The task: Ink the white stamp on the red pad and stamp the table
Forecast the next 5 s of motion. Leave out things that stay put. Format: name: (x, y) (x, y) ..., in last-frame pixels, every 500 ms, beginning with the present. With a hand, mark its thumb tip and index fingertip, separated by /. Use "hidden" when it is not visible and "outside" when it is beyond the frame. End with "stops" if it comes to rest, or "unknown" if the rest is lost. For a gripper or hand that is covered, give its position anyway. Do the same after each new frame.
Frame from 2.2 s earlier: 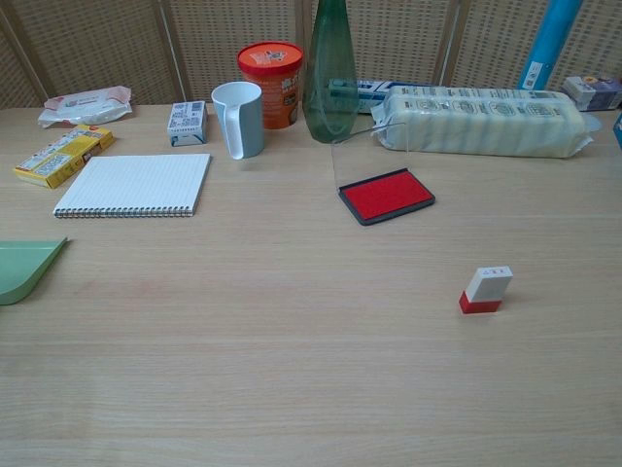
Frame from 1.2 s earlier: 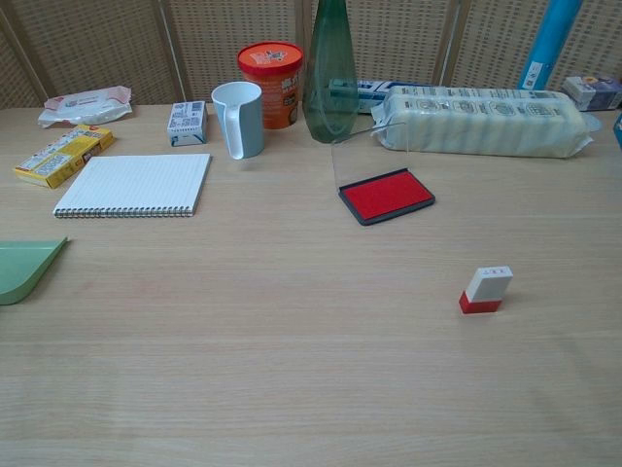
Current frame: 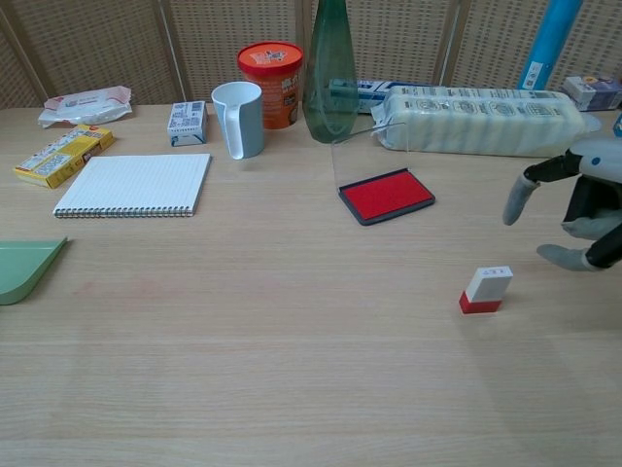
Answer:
white stamp with red base: (486, 290) (486, 290) (486, 290) (487, 292) (487, 291) (480, 287) (452, 235) (420, 186) (395, 171) (385, 176) (386, 181)
robot hand: (539, 250)/(507, 222) (509, 271)/(486, 246) (507, 283)/(488, 261) (504, 294)/(491, 275) (499, 292)/(490, 274) (489, 288)/(484, 270) (462, 234)/(456, 216) (430, 183)/(424, 165) (402, 167)/(397, 151) (389, 172)/(384, 156) (390, 178)/(385, 162)

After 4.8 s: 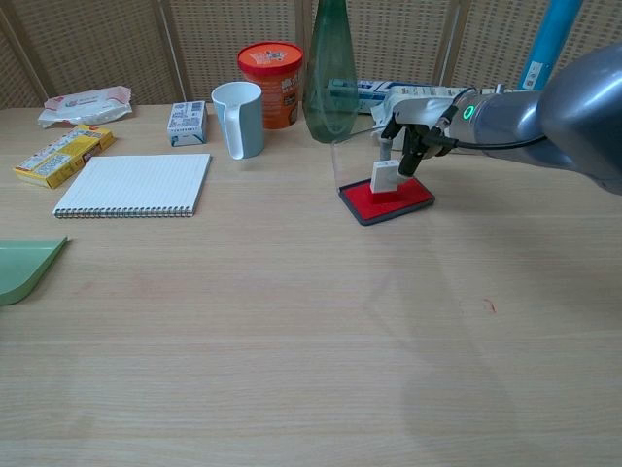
white stamp with red base: (385, 181) (387, 182) (442, 197) (505, 237) (534, 264) (539, 266) (544, 269) (548, 271) stops
robot hand: (389, 177)/(384, 161) (391, 179)/(386, 163) (452, 193)/(443, 176) (518, 235)/(507, 217) (547, 265)/(537, 246) (553, 268)/(543, 250) (558, 272)/(547, 253) (562, 274)/(549, 255) (562, 277)/(548, 254) (559, 275)/(546, 251) (545, 218)/(543, 200)

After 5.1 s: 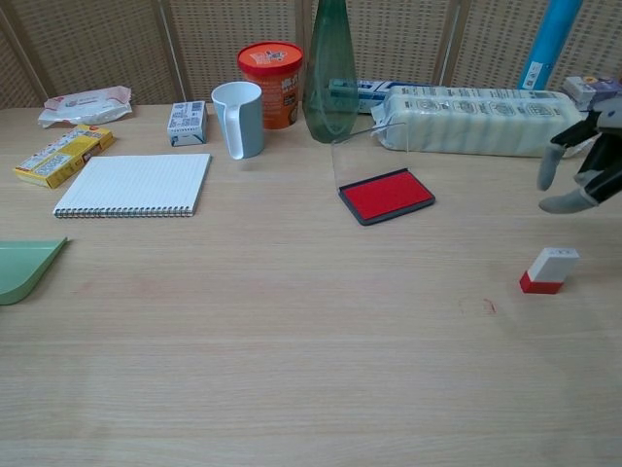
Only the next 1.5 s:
robot hand: (541, 204)/(542, 188) (576, 162)/(589, 146) (612, 183)/(620, 161) outside

